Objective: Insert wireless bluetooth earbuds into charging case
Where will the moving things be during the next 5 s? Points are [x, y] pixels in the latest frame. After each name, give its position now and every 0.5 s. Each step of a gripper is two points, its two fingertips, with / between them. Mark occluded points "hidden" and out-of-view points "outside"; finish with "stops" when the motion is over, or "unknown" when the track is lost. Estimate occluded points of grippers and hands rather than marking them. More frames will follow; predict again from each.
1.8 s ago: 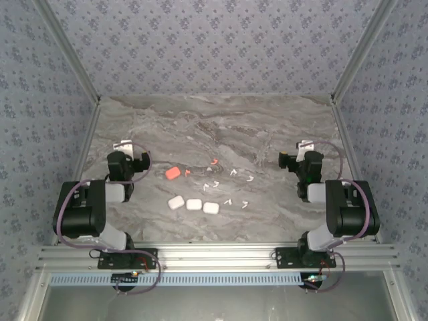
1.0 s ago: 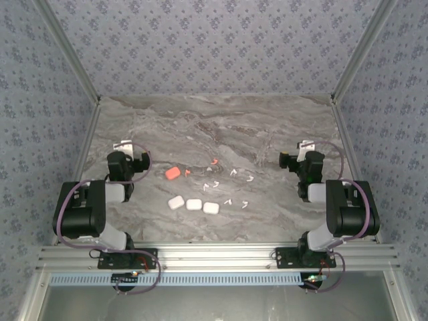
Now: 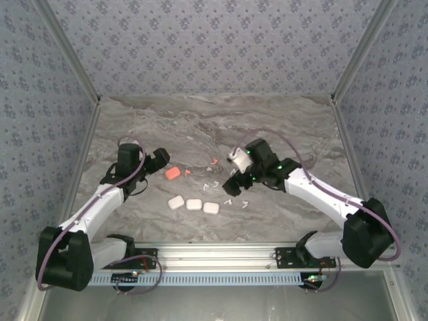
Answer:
white charging case: [211, 208] [211, 208] [211, 208] hidden hidden hidden hidden hidden [232, 150] [234, 149] [236, 148]
robot's left gripper: [147, 164]/[165, 153] [149, 167]/[166, 155] [147, 167]/[165, 155] [145, 165]/[164, 154] [182, 151]/[195, 147] [218, 156]/[227, 158] [227, 158]/[230, 160] [230, 155]/[232, 156] [232, 152]/[233, 154] [235, 150]/[237, 153] [235, 149]/[237, 152]
robot's right gripper: [224, 185]/[239, 168] [213, 216]/[218, 194] [211, 217]/[214, 200] [212, 211]/[213, 201] [223, 173]/[227, 162] [226, 163]/[231, 152] [226, 163]/[231, 152] [226, 169]/[236, 148] [237, 160]/[249, 140] [240, 151]/[250, 138] [241, 148]/[251, 137]

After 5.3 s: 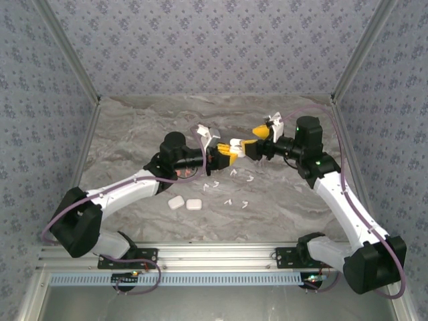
white charging case: [237, 148] [233, 153] [227, 159] [226, 159] [225, 159] [225, 159] [229, 160] [237, 159] [240, 158] stops
white earbud: [250, 179] [250, 179] [250, 179] hidden hidden hidden [259, 147] [255, 149] [251, 151] [249, 153] [247, 155]
robot's left gripper: [236, 151]/[238, 154] [231, 156]/[233, 159] [224, 162]/[226, 165] [224, 161]/[225, 165] [223, 162]/[225, 166] [223, 162]/[225, 166] [225, 163]/[227, 166] [235, 161]/[236, 164] [239, 160]/[240, 164] stops
robot's right gripper: [242, 143]/[252, 131] [257, 139]/[270, 131] [252, 166]/[263, 168] [248, 178]/[256, 179] [248, 177]/[255, 177] [249, 176]/[253, 176] [254, 155]/[258, 153] [253, 152]/[257, 148] [249, 152]/[252, 148] [247, 156]/[251, 151] [245, 159]/[249, 154]

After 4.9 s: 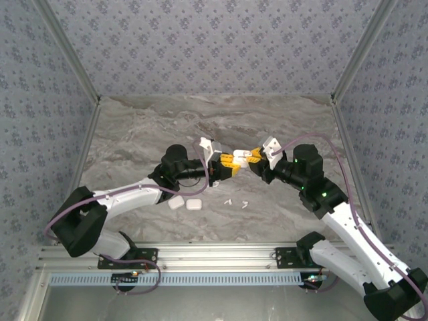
white charging case: [241, 159] [237, 158] [226, 154] [218, 152] [216, 153] [216, 154] [215, 155] [217, 156] [227, 160] [232, 160] [232, 160]
white earbud: [247, 154] [242, 156] [230, 155] [222, 152] [220, 154] [220, 155] [219, 156] [221, 156] [231, 160] [236, 160] hidden
white earbud: hidden hidden [233, 172] [233, 172] hidden hidden hidden [238, 166] [246, 148] [236, 156] [233, 159]
robot's left gripper: [240, 161]/[240, 164] [239, 161]/[240, 164] [226, 157]/[228, 160] [216, 156]/[218, 159] [214, 158]/[216, 161] [213, 158]/[216, 161] [213, 159]/[215, 162] [214, 159]/[217, 162] [226, 163]/[228, 166] [231, 164]/[233, 168] [231, 164]/[233, 167]
robot's right gripper: [246, 158]/[250, 153] [244, 161]/[253, 151] [253, 147]/[263, 142] [236, 167]/[245, 165] [228, 167]/[235, 165] [230, 169]/[236, 168] [232, 171]/[236, 170] [238, 160]/[241, 159] [248, 148]/[251, 145] [236, 158]/[239, 154] [232, 160]/[235, 156]

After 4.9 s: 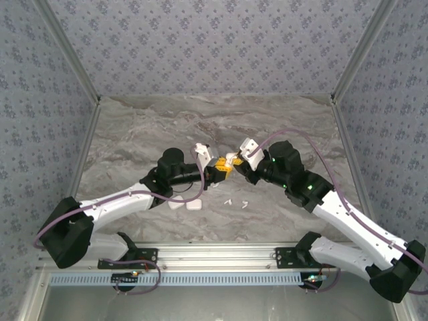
white charging case: [232, 160] [233, 160] [233, 160] [233, 161] [234, 162] [233, 159] [224, 140] [223, 143] stops
robot's left gripper: [231, 164]/[233, 167] [231, 164]/[233, 167] [232, 164]/[233, 167] [232, 164]/[233, 167] [232, 164]/[234, 168] [231, 162]/[232, 165] [220, 138]/[223, 139] [223, 145]/[225, 145] [217, 146]/[224, 145] [201, 136]/[211, 136] [161, 147]/[177, 145]
robot's right gripper: [233, 160]/[236, 156] [229, 163]/[233, 157] [240, 156]/[253, 141] [231, 164]/[240, 152] [231, 171]/[237, 157] [236, 164]/[250, 151] [254, 157]/[275, 152] [256, 161]/[278, 157] [255, 162]/[276, 158] [246, 165]/[264, 156] [210, 205]/[216, 182]

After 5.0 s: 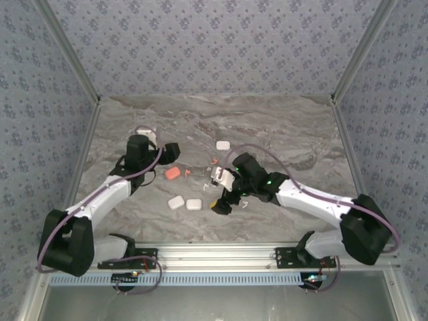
white charging case: [194, 204] [194, 204] [196, 203] [197, 202] hidden hidden hidden [234, 152] [237, 157] [237, 155] [237, 153]
robot's left gripper: [162, 147]/[177, 144] [145, 151]/[162, 146] [143, 154]/[160, 149] [150, 155]/[165, 151] [199, 142]/[208, 146] [227, 149]/[232, 155] [232, 154]/[234, 156] [235, 152]/[236, 154] [237, 158]/[238, 161] stops
robot's right gripper: [211, 205]/[217, 182] [193, 217]/[194, 195] [193, 213]/[194, 198] [202, 203]/[203, 194] [223, 165]/[227, 155] [228, 161]/[233, 150] [230, 158]/[234, 148] [234, 164]/[247, 141] [241, 159]/[256, 138] [242, 154]/[257, 137] [247, 145]/[263, 130]

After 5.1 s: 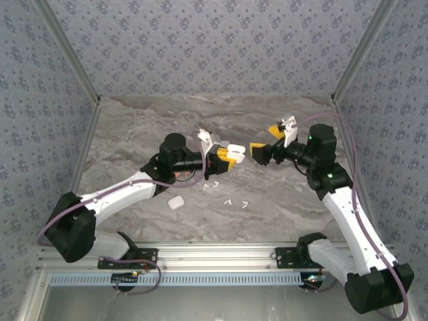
white charging case: [235, 153] [224, 155] [217, 150] [217, 150] [217, 151] [217, 151] [216, 151] [216, 151] [218, 153] [222, 159] [226, 165]
white earbud: [245, 204] [245, 204] [245, 204] hidden hidden hidden hidden hidden hidden hidden [229, 164]
robot's left gripper: [235, 156]/[236, 159] [221, 156]/[223, 159] [216, 152]/[219, 156] [216, 152]/[219, 156] [216, 152]/[219, 156] [216, 153]/[218, 157] [215, 153]/[218, 156] [215, 153]/[218, 156] [216, 154]/[218, 157] [222, 163]/[224, 167] [227, 169]/[228, 172]
robot's right gripper: [250, 144]/[268, 130] [250, 174]/[266, 170] [243, 204]/[255, 203] [241, 204]/[250, 204] [243, 204]/[249, 203] [239, 202]/[247, 200] [239, 202]/[247, 199] [242, 202]/[247, 201] [243, 191]/[247, 189] [243, 158]/[247, 153] [235, 157]/[238, 151]

